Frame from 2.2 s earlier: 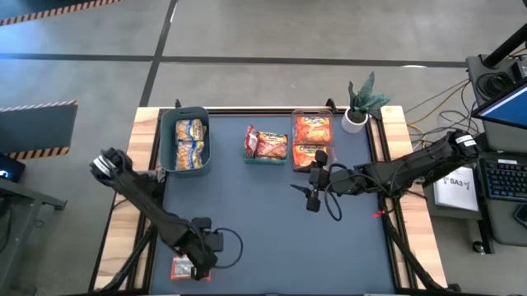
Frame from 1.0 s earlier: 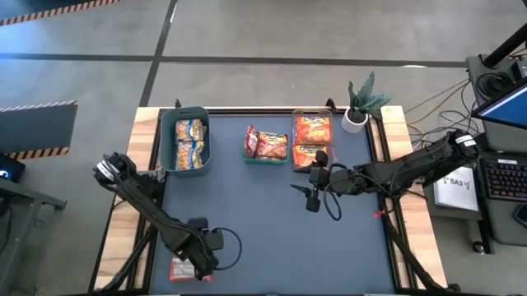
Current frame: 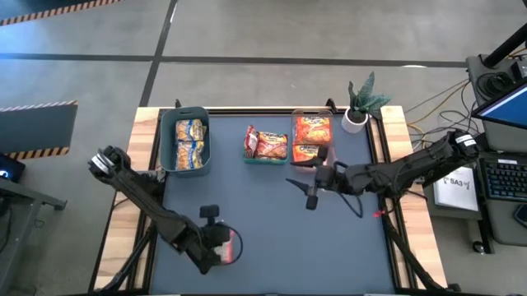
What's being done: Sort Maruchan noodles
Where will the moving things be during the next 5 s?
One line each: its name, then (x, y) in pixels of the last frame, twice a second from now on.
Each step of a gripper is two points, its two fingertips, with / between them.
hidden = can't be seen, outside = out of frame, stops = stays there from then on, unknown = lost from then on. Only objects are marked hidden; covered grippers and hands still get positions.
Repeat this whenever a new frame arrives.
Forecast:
orange Maruchan noodle packet: (217, 246) (255, 239) (279, 235) stops
robot's left gripper: (227, 235)/(227, 235) (248, 217)/(248, 217) (243, 218)/(243, 218) (244, 219)/(244, 219) (244, 219)/(244, 219) (248, 234)/(248, 234) (257, 240)/(257, 242) (267, 238)/(268, 244) (268, 226)/(270, 235) stops
robot's right gripper: (286, 178)/(289, 164) (290, 187)/(292, 174) (290, 208)/(292, 197) (286, 226)/(289, 217) (281, 245)/(286, 235) (286, 245)/(293, 237) (298, 252)/(304, 242) (299, 251)/(303, 241) (301, 247)/(303, 236) (296, 248)/(298, 237) (295, 244)/(295, 244)

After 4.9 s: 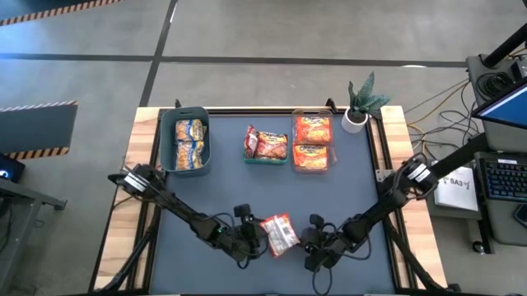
orange Maruchan noodle packet: (280, 234) (278, 230) (280, 225) (280, 225) (280, 224) (281, 226) (279, 233) (278, 235) (278, 235) (278, 234) (282, 221)
robot's left gripper: (266, 222)/(268, 233) (265, 225)/(265, 237) (262, 224)/(261, 238) (269, 223)/(269, 239) (272, 224)/(273, 230) (271, 227)/(272, 230) (270, 232)/(270, 234) (270, 233)/(270, 236) (270, 232)/(270, 235) (272, 233)/(272, 236) (268, 211)/(268, 227)
robot's right gripper: (295, 244)/(296, 243) (291, 242)/(291, 242) (288, 232)/(288, 232) (289, 233)/(289, 233) (288, 232)/(289, 231) (295, 232)/(296, 225) (294, 234)/(294, 225) (292, 239)/(291, 229) (292, 242)/(291, 227) (286, 237)/(285, 235) (289, 226)/(289, 225)

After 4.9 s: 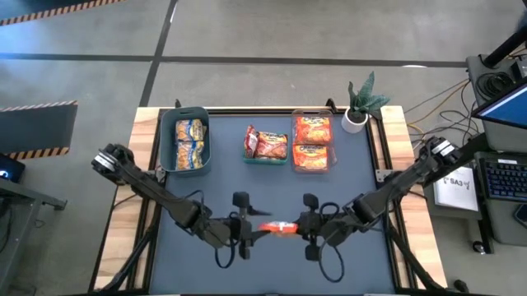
orange Maruchan noodle packet: (278, 229) (303, 173) (316, 140) (315, 137) (311, 138) (311, 144) (311, 150) (312, 156) stops
robot's left gripper: (271, 216)/(272, 230) (254, 187)/(256, 204) (243, 167)/(247, 183) (237, 164)/(242, 179) (236, 163)/(240, 177) (236, 163)/(240, 177) (235, 163)/(240, 177) (235, 163)/(240, 178) (236, 163)/(241, 178) stops
robot's right gripper: (287, 231)/(287, 230) (303, 173)/(304, 172) (322, 136)/(323, 135) (320, 130)/(320, 130) (314, 138)/(315, 138) (307, 144)/(313, 144) (311, 150)/(318, 150) (313, 166)/(320, 166) (325, 161)/(332, 160) (318, 159)/(324, 156) (316, 162)/(316, 162)

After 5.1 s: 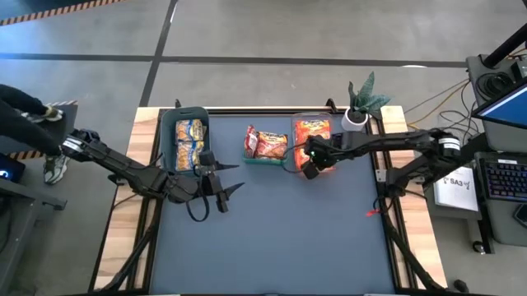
robot's left gripper: (239, 166)/(244, 181) (239, 166)/(243, 181) (229, 182)/(231, 199) (214, 178)/(217, 192) (203, 172)/(203, 175) (198, 170)/(198, 170) (201, 175)/(201, 175) (201, 168)/(201, 168) stops
robot's right gripper: (315, 163)/(315, 163) (313, 154)/(313, 154) (307, 152)/(307, 152) (313, 166)/(313, 165) (324, 169)/(324, 169) (330, 172)/(330, 172) (335, 175)/(335, 175) (332, 175)/(332, 175) stops

